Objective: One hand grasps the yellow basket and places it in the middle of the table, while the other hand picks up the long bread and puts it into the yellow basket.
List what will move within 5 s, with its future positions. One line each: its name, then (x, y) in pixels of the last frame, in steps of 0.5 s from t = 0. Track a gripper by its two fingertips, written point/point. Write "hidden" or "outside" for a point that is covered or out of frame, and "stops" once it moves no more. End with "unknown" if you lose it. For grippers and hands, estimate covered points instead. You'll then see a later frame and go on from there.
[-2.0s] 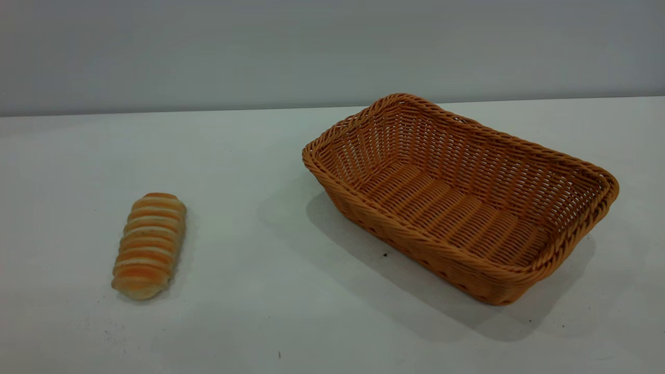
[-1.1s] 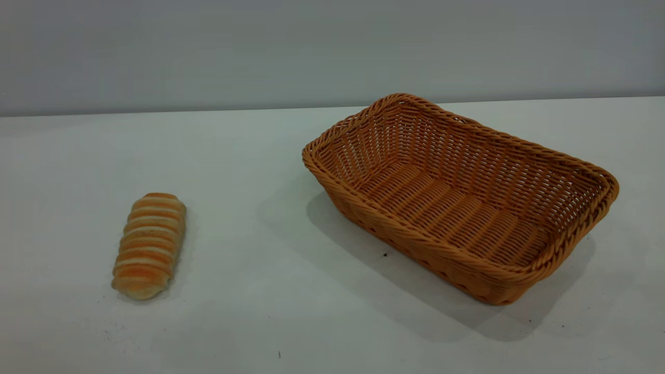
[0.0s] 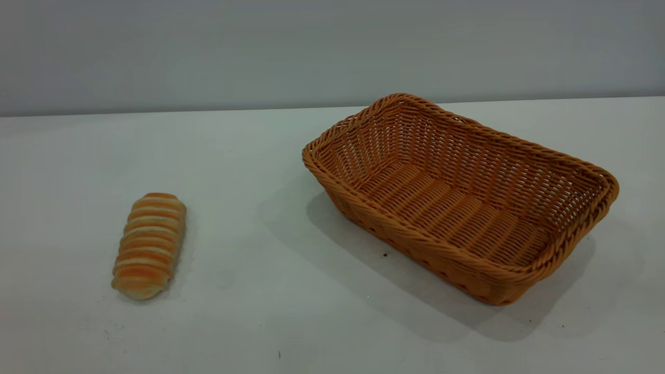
woven wicker basket: (460, 198) (460, 198) (460, 198) (460, 198) (426, 196) (347, 203) (325, 231) stops
robot's left gripper: outside outside outside outside outside outside outside outside outside (28, 220)/(76, 214) (96, 269)/(132, 269)
robot's right gripper: outside outside (605, 179)/(654, 200) (553, 231)/(593, 253) (535, 218)/(543, 222) (459, 201)/(466, 203) (444, 188)/(477, 202) (576, 121)/(615, 125) outside outside outside

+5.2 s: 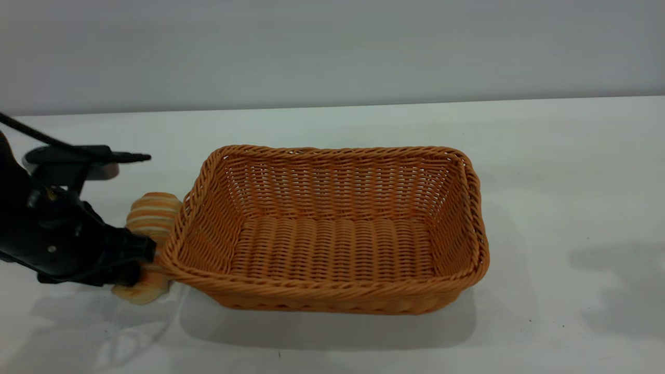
long ridged bread: (149, 248) (149, 248) (93, 199) (166, 129) (234, 199) (243, 236) stops
robot's left gripper: (105, 277)/(138, 278) (121, 279)/(134, 279) (71, 214)/(75, 213) (163, 156)/(167, 157) (189, 189)/(214, 199) (18, 46)/(68, 65) outside outside outside outside outside

